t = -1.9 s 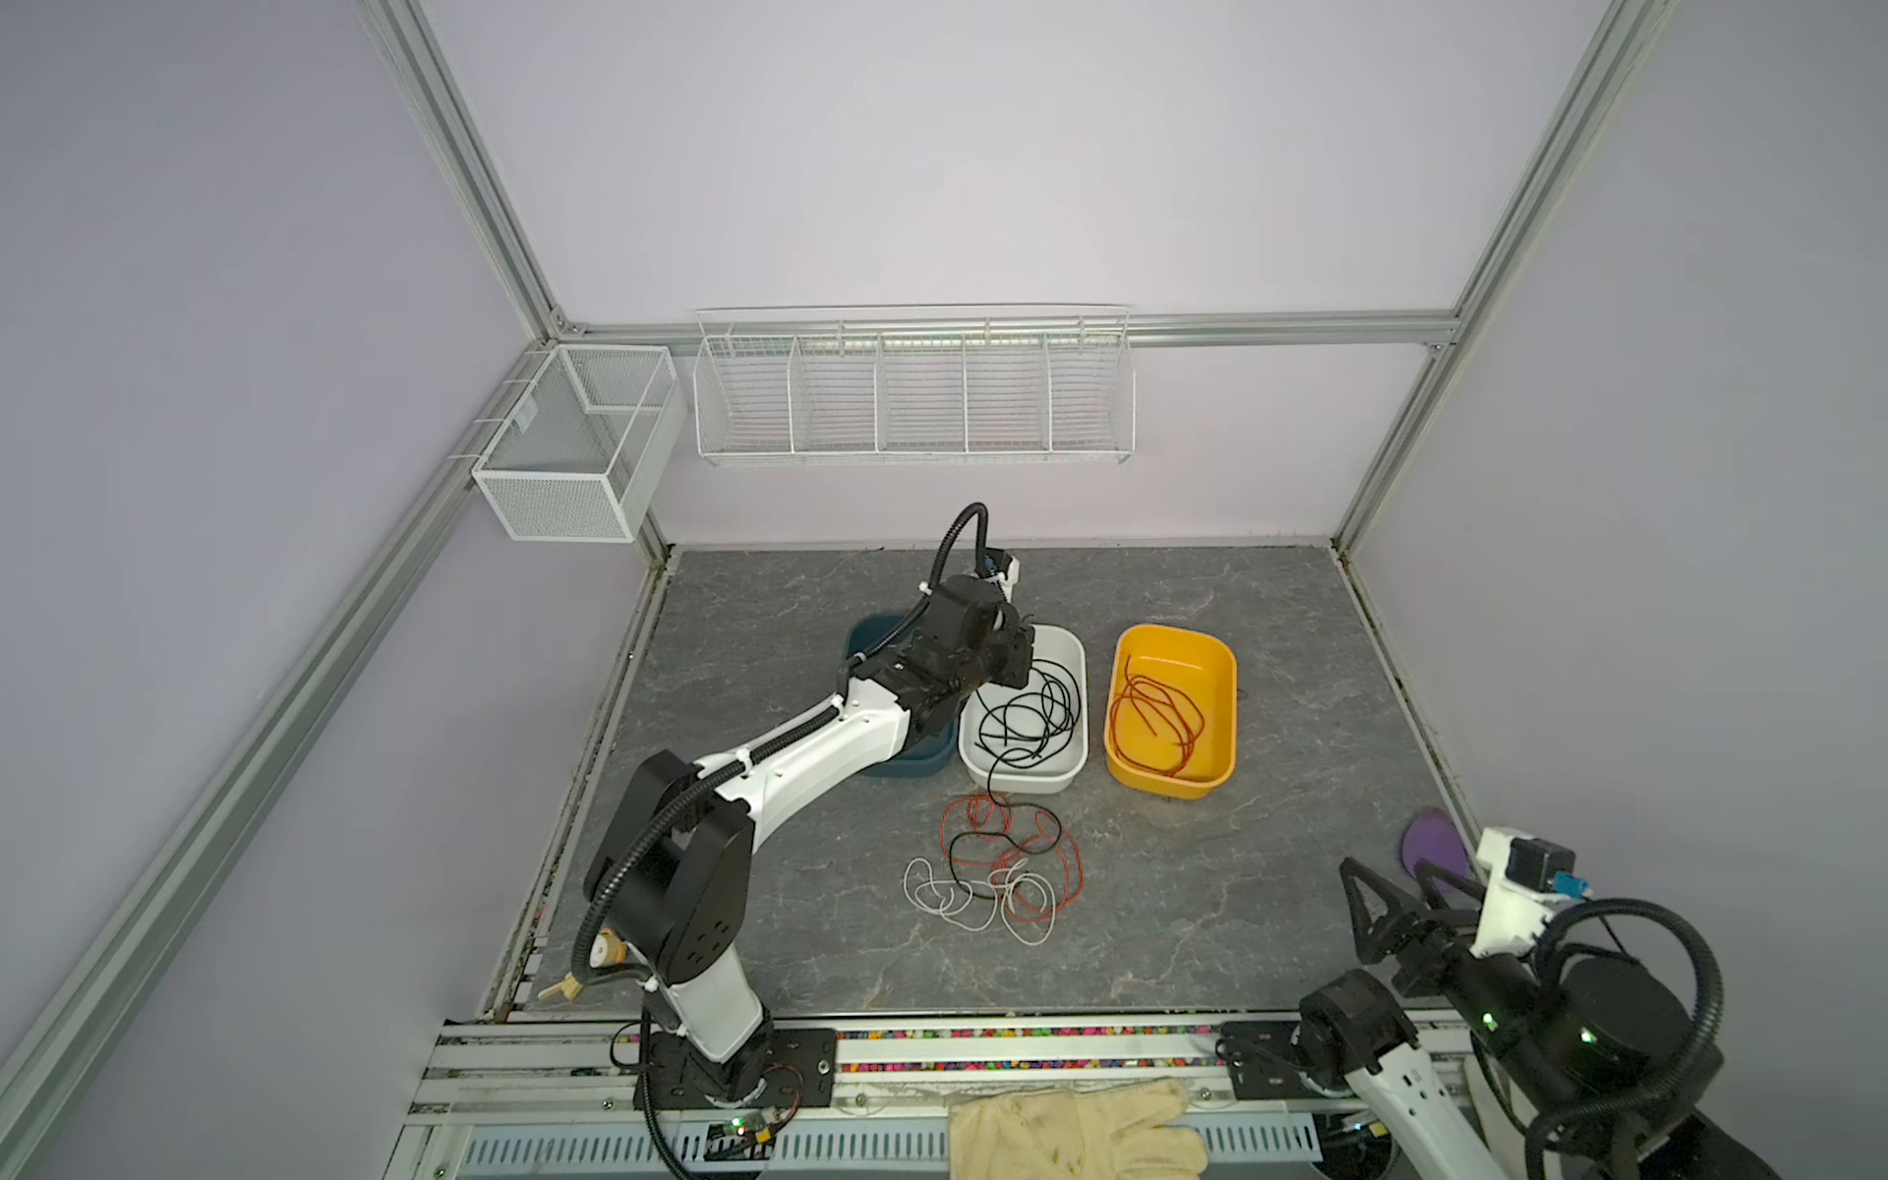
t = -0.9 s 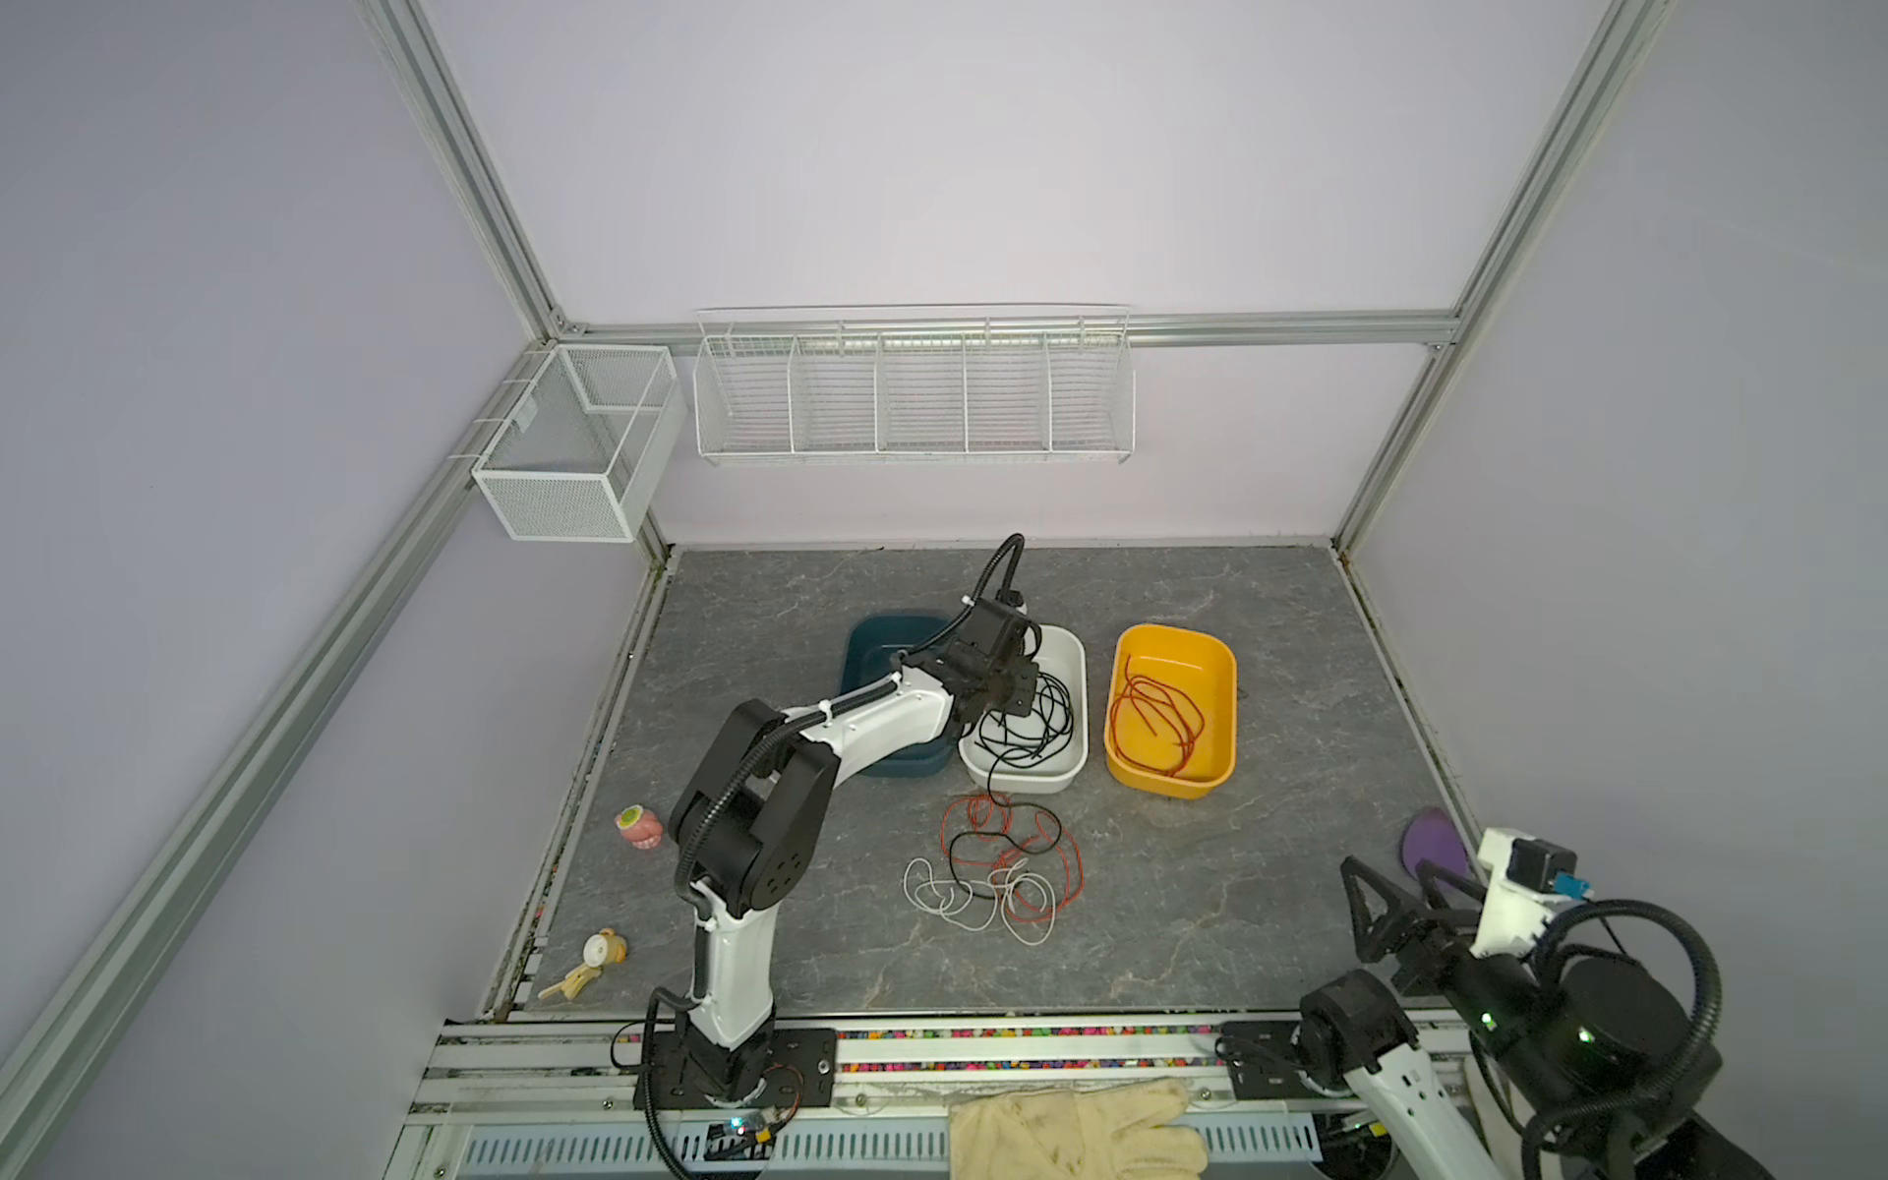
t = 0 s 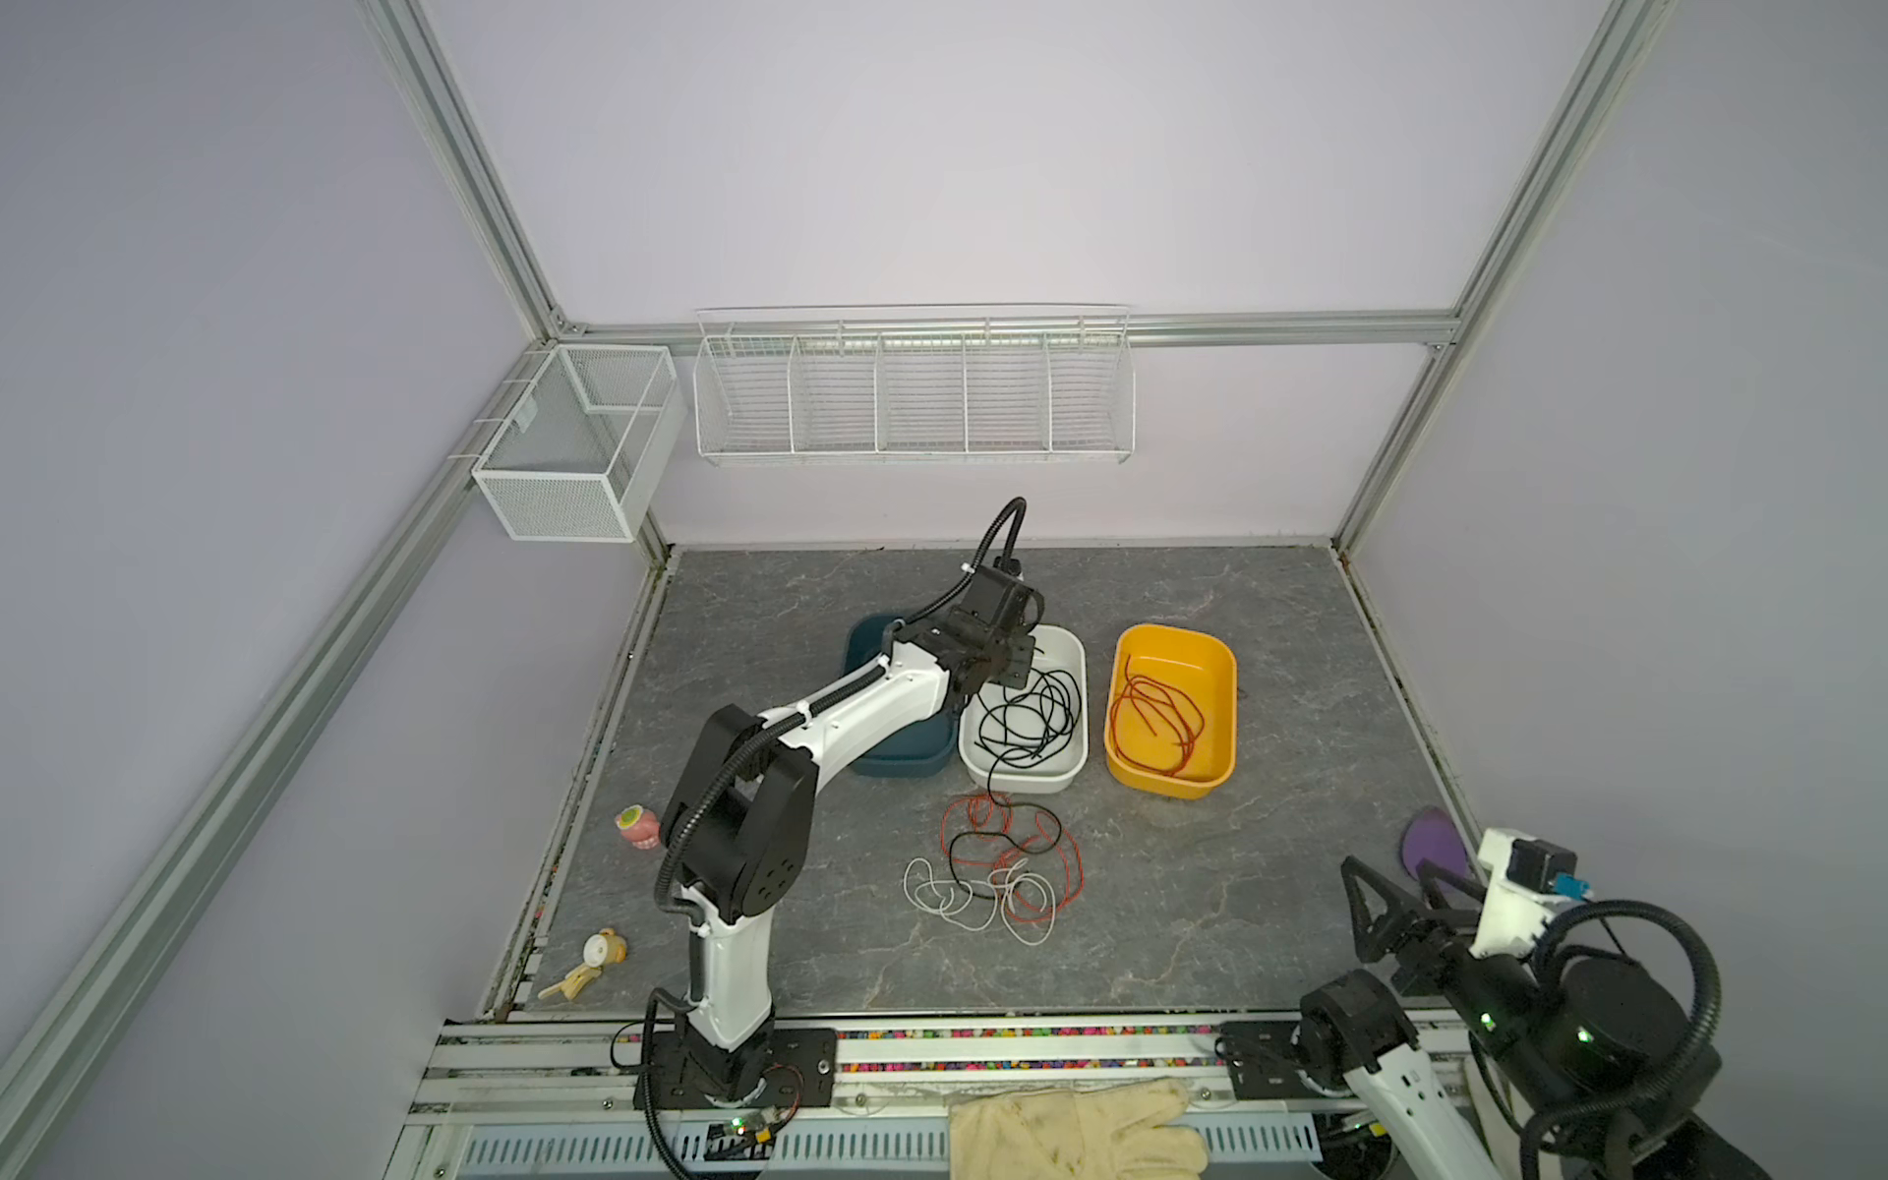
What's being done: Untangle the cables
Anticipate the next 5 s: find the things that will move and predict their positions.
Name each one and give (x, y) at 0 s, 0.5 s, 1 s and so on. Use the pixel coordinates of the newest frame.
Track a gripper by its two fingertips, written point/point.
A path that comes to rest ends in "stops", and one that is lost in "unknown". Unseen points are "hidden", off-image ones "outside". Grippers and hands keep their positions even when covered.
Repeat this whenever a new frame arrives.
black cable: (1003, 832) (1003, 832) (1003, 832) (1003, 832) (1003, 832) (1003, 832) (1003, 832) (994, 832) (988, 822) (997, 788) (1005, 762)
white cable: (973, 897) (973, 897) (973, 897) (973, 897) (973, 897) (973, 897) (973, 897) (973, 900) (973, 903) (991, 881) (1030, 874)
left gripper: (1003, 681)/(1033, 684) (969, 640)/(996, 650) (891, 682)/(917, 682) (841, 726)/(867, 714) (853, 732)/(879, 717) (855, 732)/(882, 717) (858, 732)/(885, 717) (860, 733)/(887, 719) stops
right gripper: (1345, 858)/(1419, 864) (1303, 836)/(1377, 835) (1201, 817)/(1259, 804) (1086, 808)/(1124, 785) (1056, 808)/(1083, 785) (1044, 814)/(1065, 796) (1038, 817)/(1053, 808) (1037, 823)/(1046, 818) (1028, 810)/(1034, 807) (1035, 767)/(1041, 764) (1043, 742)/(1048, 737)

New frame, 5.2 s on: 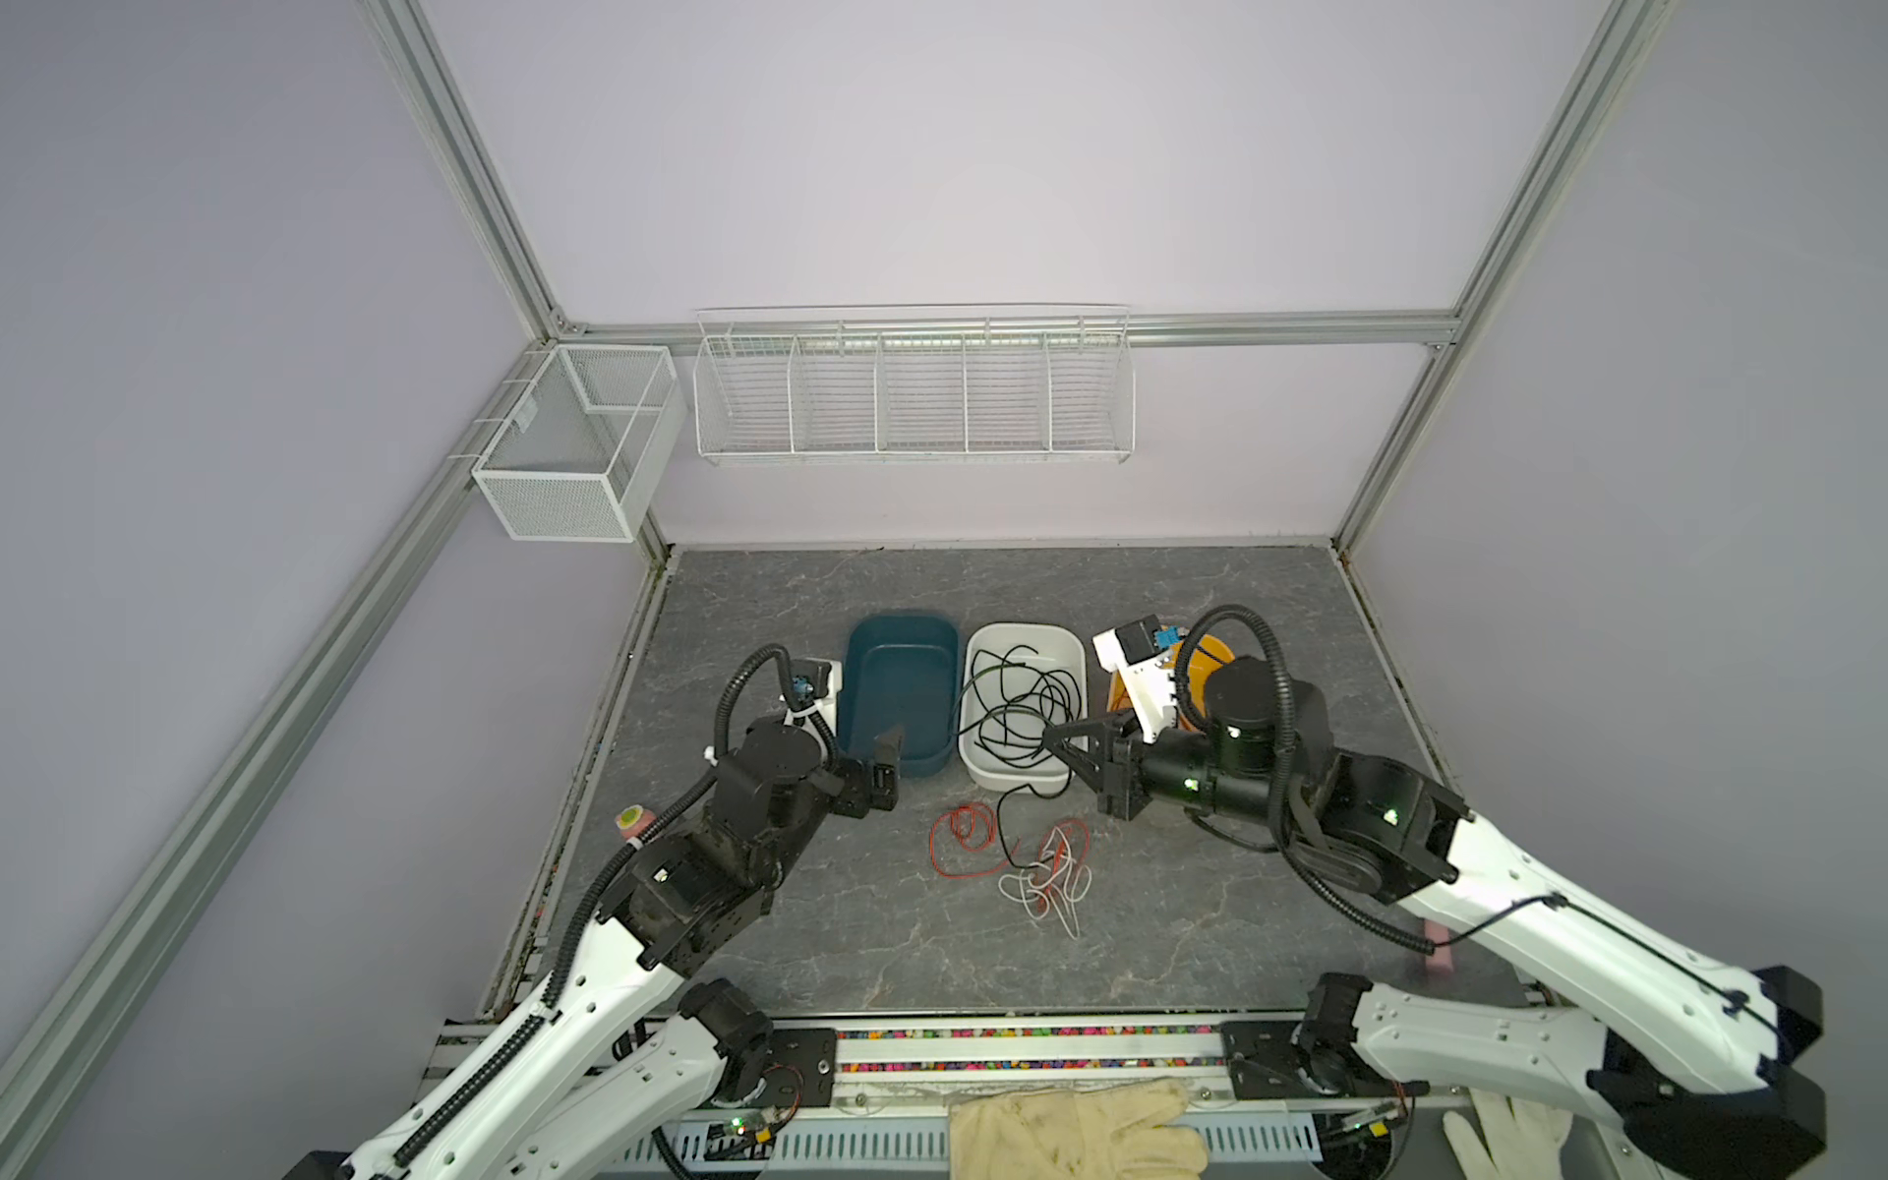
black cable: (1006, 755) (1000, 740) (1003, 726) (1021, 678) (1028, 643) (1034, 626) (1038, 614) (1035, 614) (1030, 611) (1047, 617) (1056, 631)
red cable: (1041, 864) (1021, 879) (1021, 882) (1024, 876) (1021, 876) (1021, 876) (1021, 876) (1021, 876) (1021, 879) (1041, 906) (1047, 914)
white cable: (1047, 879) (1024, 867) (1033, 879) (1038, 855) (1026, 840) (1023, 835) (1021, 835) (1021, 835) (1024, 847) (1015, 870) (1018, 876)
white cable: (1053, 882) (1030, 870) (1035, 876) (1038, 864) (1028, 856) (1020, 858) (1015, 858) (1015, 858) (1021, 864) (1015, 882) (1018, 888)
left gripper: (873, 743)/(903, 726) (876, 746)/(909, 729) (879, 749)/(912, 735) (891, 761)/(926, 746) (901, 768)/(955, 766) (916, 743)/(984, 777) (971, 770)/(1021, 796) (982, 782)/(1021, 794) (1000, 799)/(1024, 802) (1006, 805)/(1015, 811) (915, 802)/(953, 782)
right gripper: (1041, 737)/(1047, 732) (1041, 705)/(1047, 699) (1050, 684)/(1056, 678) (1059, 637)/(1065, 631) (1052, 609)/(1058, 603) (1059, 587)/(1065, 581) (1062, 572)/(1068, 566) (1056, 575)/(1062, 569) (1056, 578)/(1062, 572) (1086, 578)/(1091, 572) (1100, 581)/(1106, 575)

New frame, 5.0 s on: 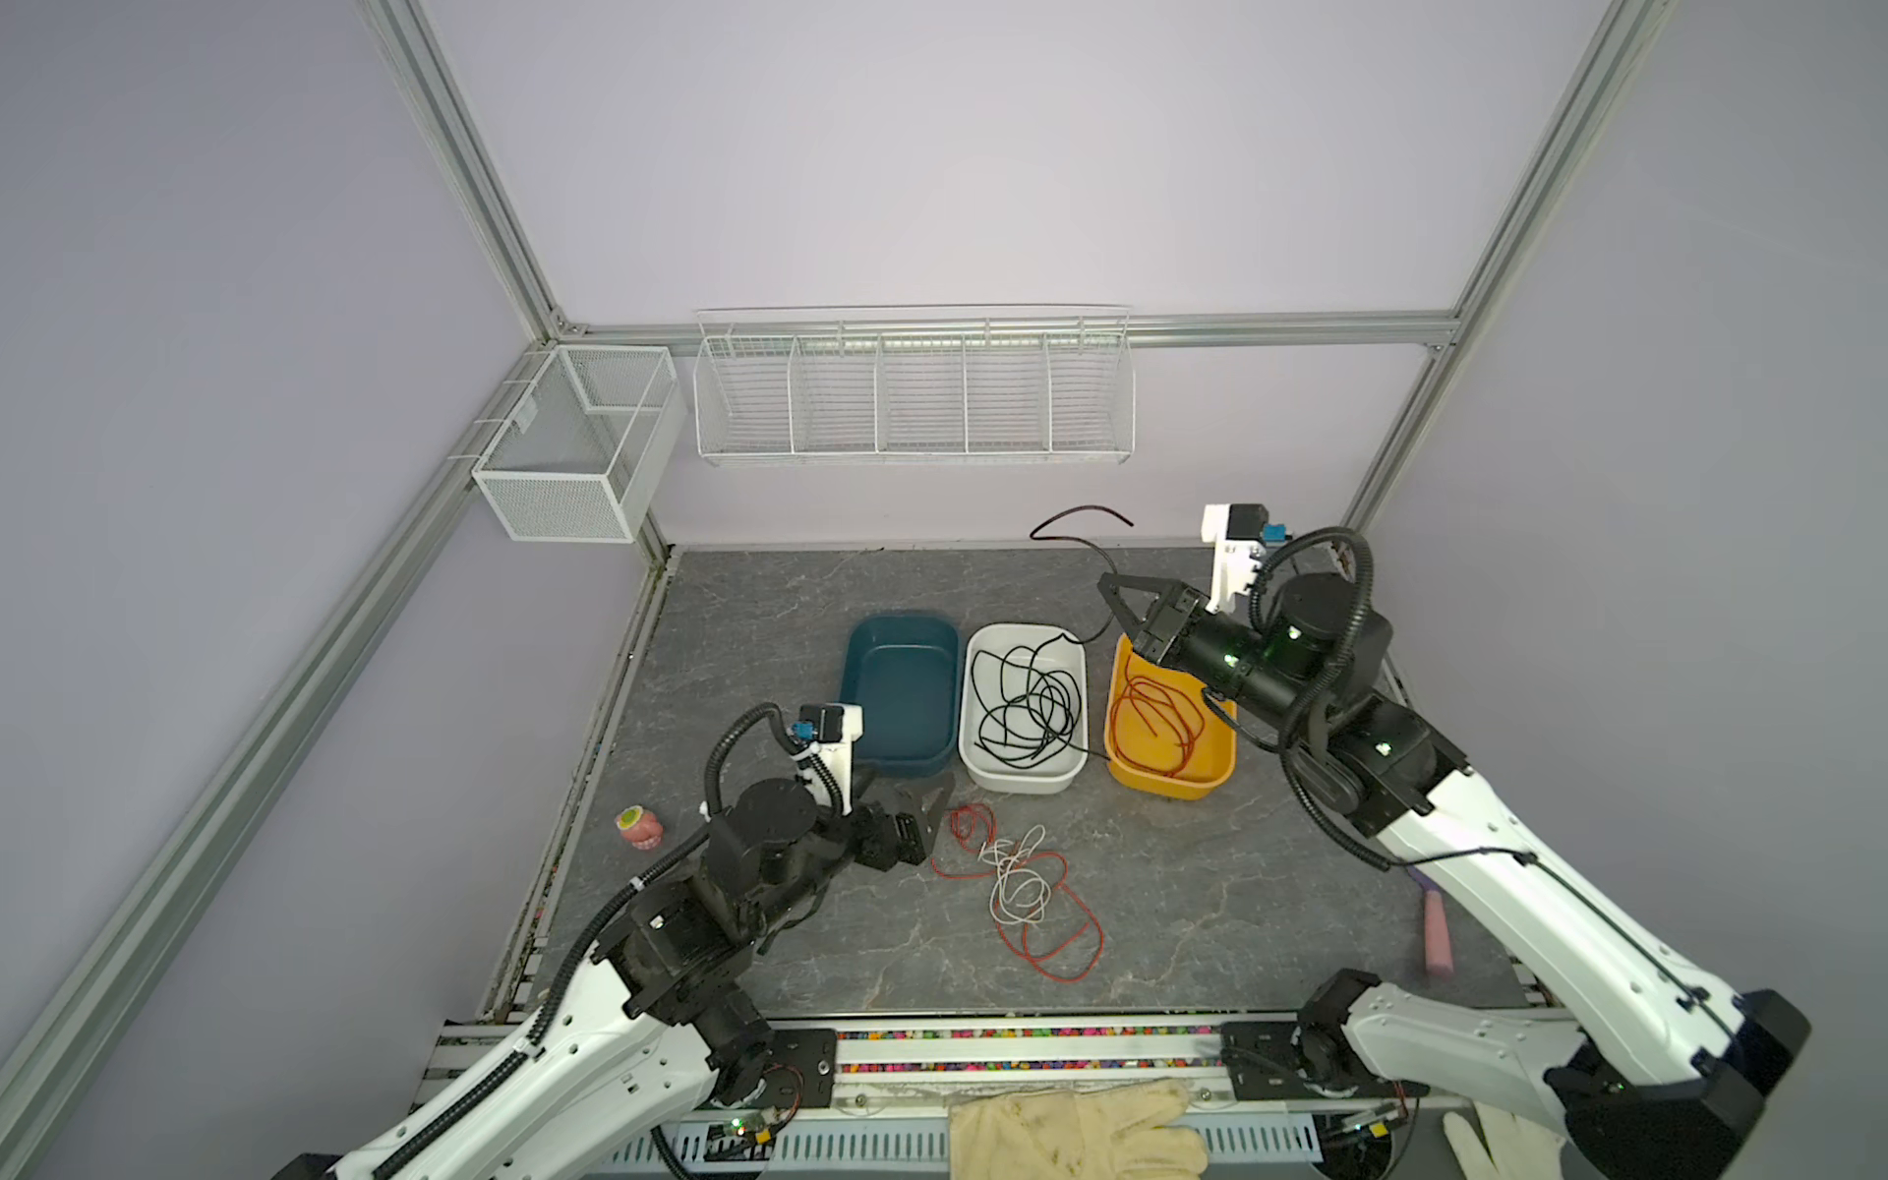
black cable: (1056, 631) (1030, 637) (1023, 660) (1017, 683) (1015, 700) stops
left gripper: (915, 802)/(953, 782) (835, 749)/(864, 735) (832, 762)/(859, 748) (830, 773)/(856, 758) (832, 773)/(859, 759) (836, 776)/(862, 761) (841, 779)/(867, 761) (853, 782)/(879, 767) stops
right gripper: (1100, 581)/(1106, 575) (1056, 593)/(1062, 587) (1045, 627)/(1051, 623) (1036, 662)/(1042, 658) (1038, 692)/(1044, 683) (1034, 697)/(1044, 673) (1027, 684)/(1044, 661) (1035, 811)/(1056, 785) (1053, 864)/(1062, 841) (1045, 866)/(1056, 847) (1039, 861)/(1047, 851)

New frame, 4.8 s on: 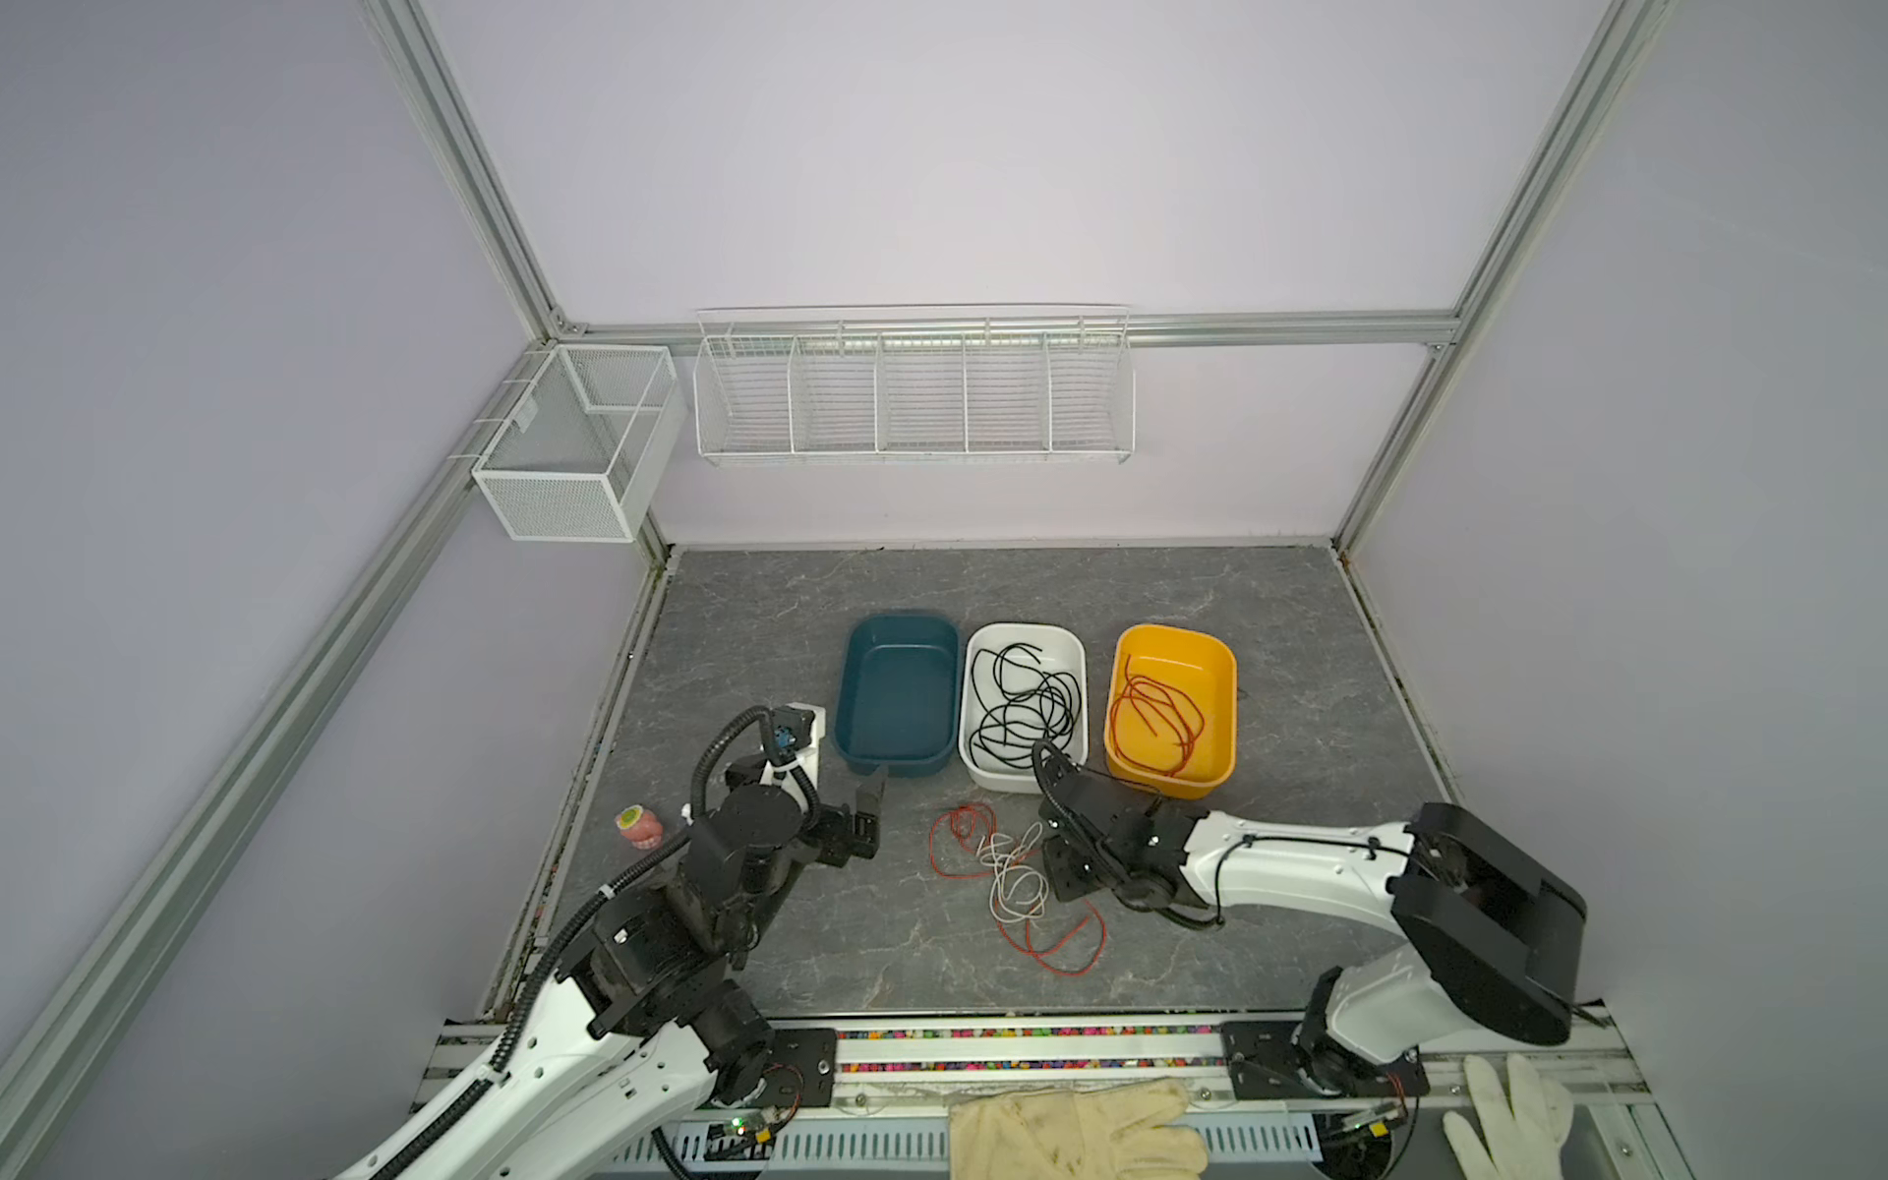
red cable: (1047, 912) (1033, 903) (1043, 873) (1054, 844) (1059, 805) (1059, 774) (1046, 785) (1040, 789) (1038, 783) (1071, 737) (1127, 667)
left gripper: (861, 785)/(888, 770) (864, 785)/(891, 770) (880, 793)/(915, 786) (897, 801)/(939, 802) (919, 833)/(966, 835) (942, 862)/(990, 869) (961, 843)/(994, 860) (969, 832)/(987, 841) (968, 830)/(976, 833) stops
right gripper: (1041, 864)/(1050, 853) (1035, 855)/(1041, 850) (1058, 825)/(1064, 819) (1081, 794)/(1087, 788) (1093, 760)/(1099, 755) (1096, 733)/(1102, 729) (1080, 740)/(1086, 734) (1072, 743)/(1078, 737) (1071, 741)/(1077, 735) (1111, 696)/(1117, 690) (1173, 630)/(1179, 624)

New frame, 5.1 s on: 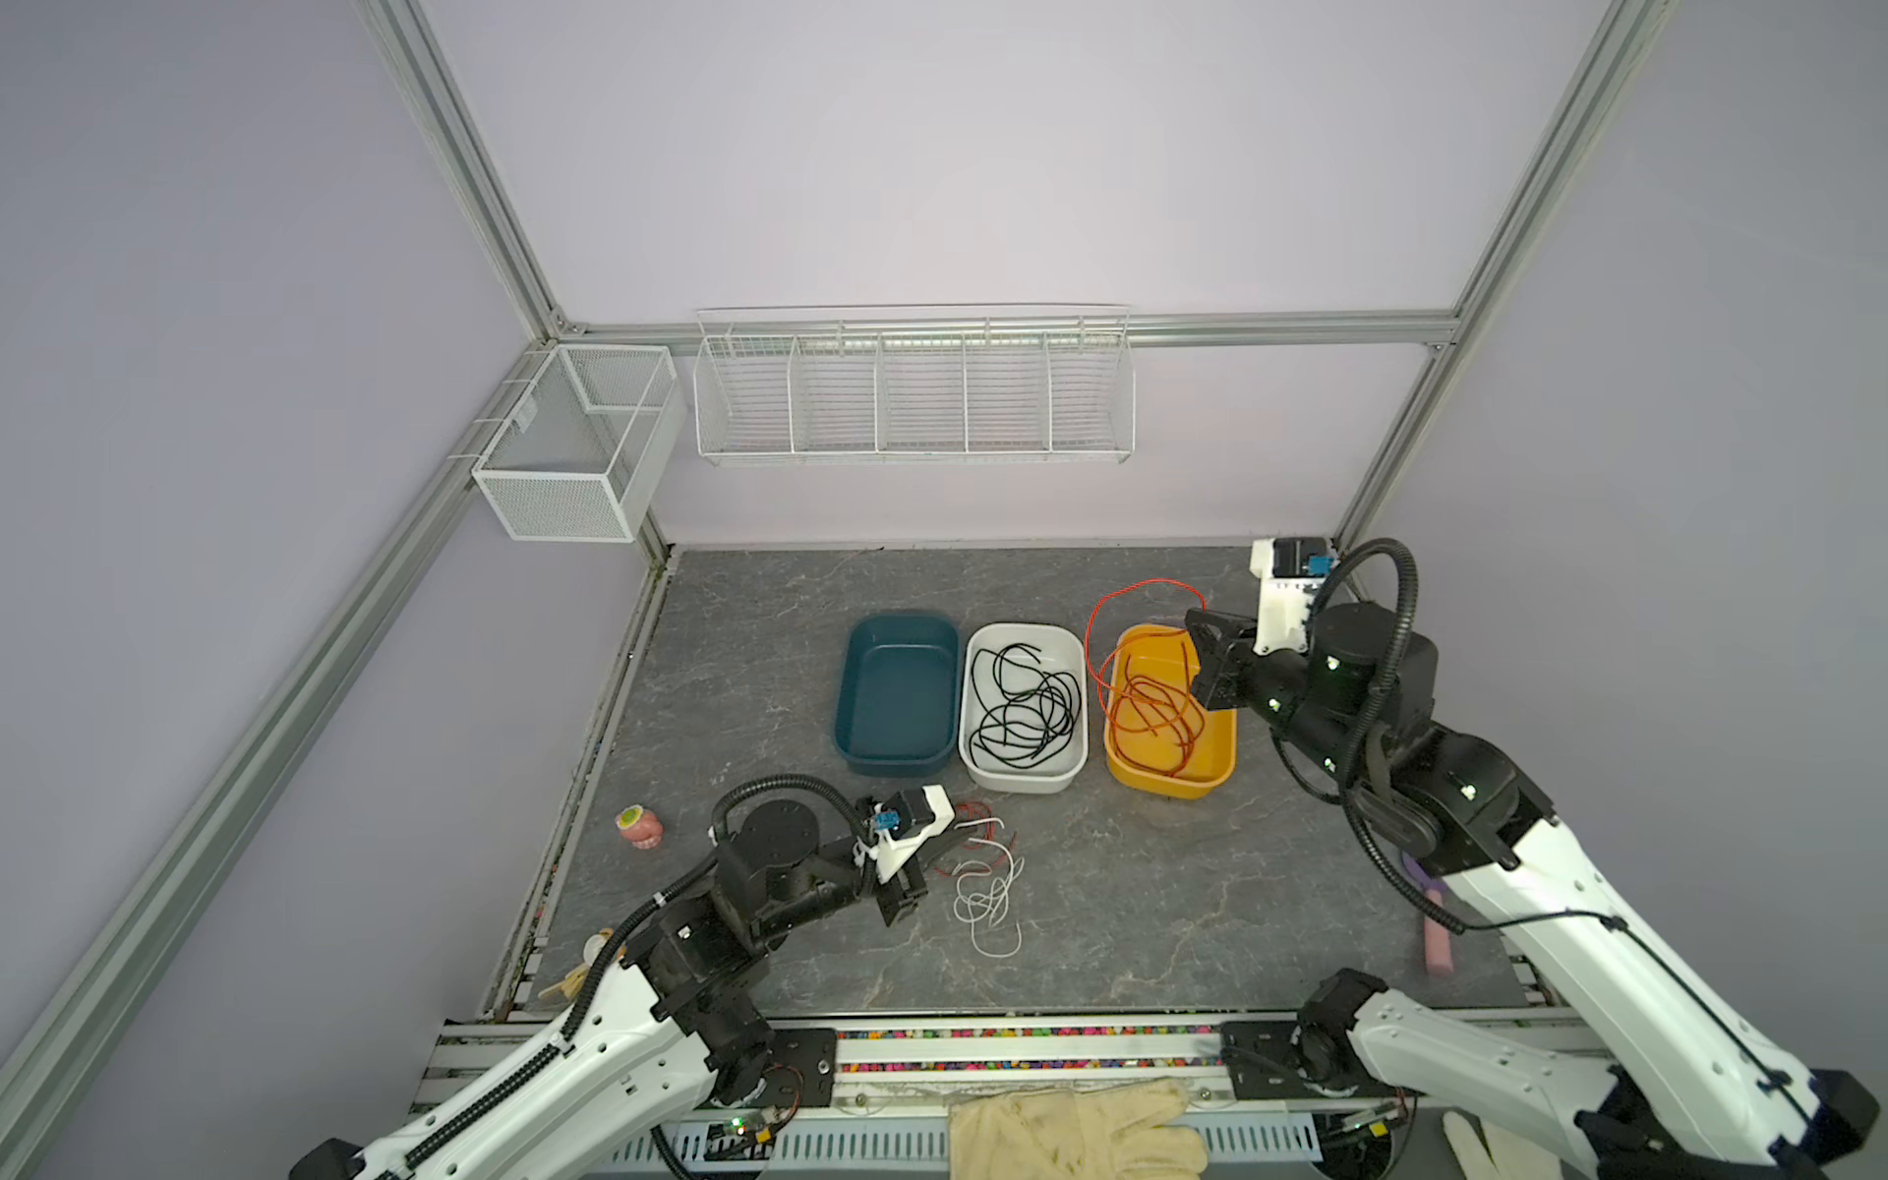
red cable: (1139, 652) (1160, 654) (1168, 667) (1162, 681) (1156, 702) (1161, 713) stops
white cable: (985, 885) (985, 877) (982, 867) (982, 867) (982, 867) (982, 867) (975, 858) (956, 823) (933, 775) (931, 750) (943, 741)
white cable: (982, 897) (982, 890) (979, 885) (979, 885) (979, 885) (979, 885) (974, 880) (950, 875) (916, 874) (913, 867) (930, 857)
left gripper: (956, 823)/(962, 826) (947, 810)/(953, 813) (938, 799)/(944, 802) (938, 796)/(944, 799) (938, 796)/(944, 799) (938, 796)/(944, 799) (927, 784)/(933, 787) (913, 735)/(919, 739) (902, 667)/(907, 673) (906, 639)/(911, 645) (920, 637)/(926, 642)
right gripper: (1186, 617)/(1192, 611) (1207, 621)/(1213, 615) (1209, 637)/(1215, 631) (1201, 664)/(1207, 658) (1186, 684)/(1192, 678) (1190, 665)/(1209, 647) (1197, 676)/(1224, 652) (1204, 721)/(1243, 701) (1210, 777)/(1266, 763) (1166, 819)/(1223, 800) (1087, 850)/(1138, 820)

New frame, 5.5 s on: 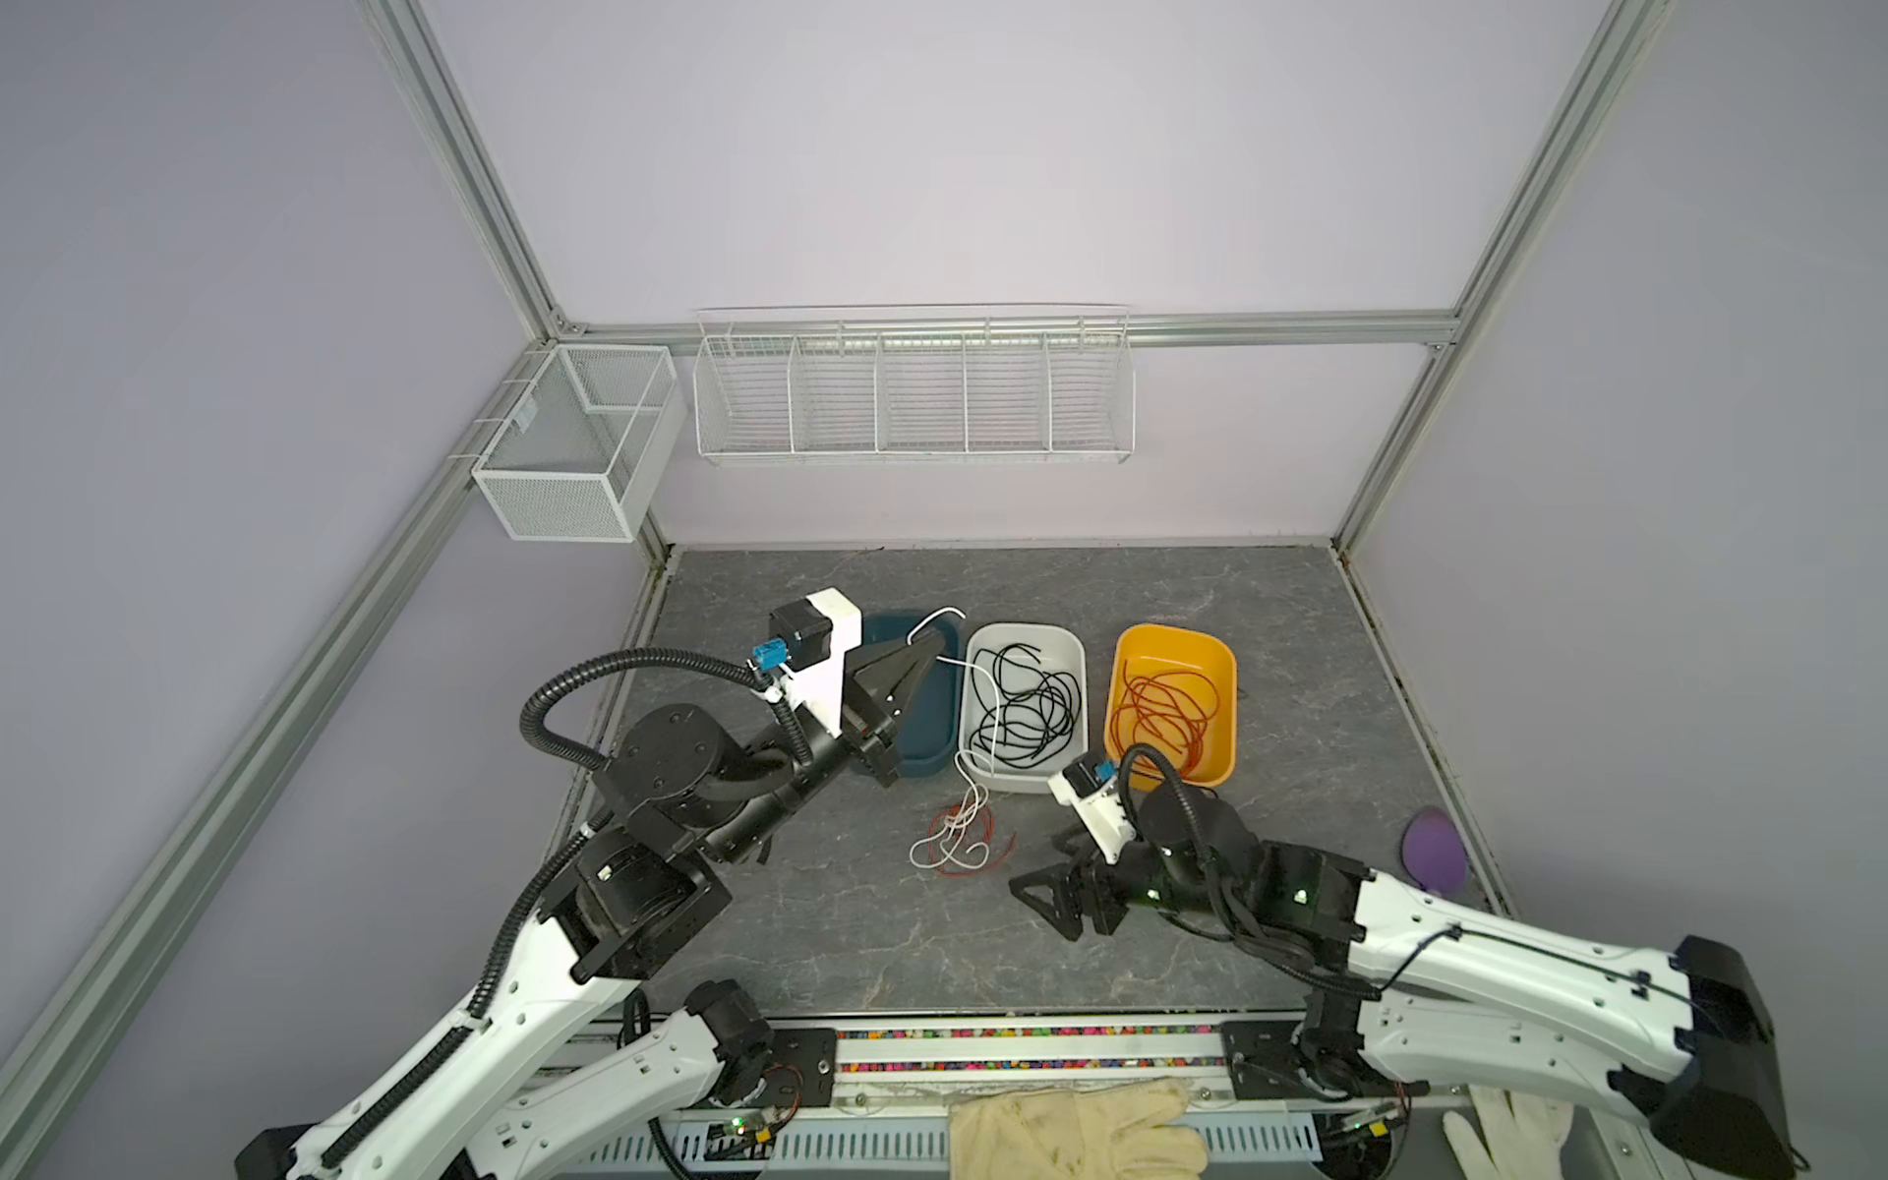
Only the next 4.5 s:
white cable: (956, 732) (957, 728) (958, 724) (963, 723) (968, 723) (959, 723) (935, 690) (943, 633) (900, 663) (911, 657)
white cable: (947, 847) (947, 844) (947, 841) (954, 843) (962, 847) (976, 847) (1006, 876) (1037, 882) (1070, 877) (1104, 885)
left gripper: (935, 634)/(941, 640) (934, 632)/(940, 637) (933, 629)/(938, 635) (932, 626)/(938, 632) (932, 622)/(938, 628) (917, 619)/(923, 625) (879, 569)/(885, 575) (881, 556)/(887, 562) (889, 562)/(895, 568) (907, 588)/(913, 594)
right gripper: (1009, 882)/(1053, 841) (996, 871)/(1034, 835) (982, 861)/(1016, 830) (979, 857)/(1007, 833) (979, 855)/(1000, 838) (985, 861)/(991, 855) (1035, 900)/(1041, 894) (1054, 894)/(1060, 888) (1082, 888)/(1088, 882) (1116, 884)/(1124, 878)

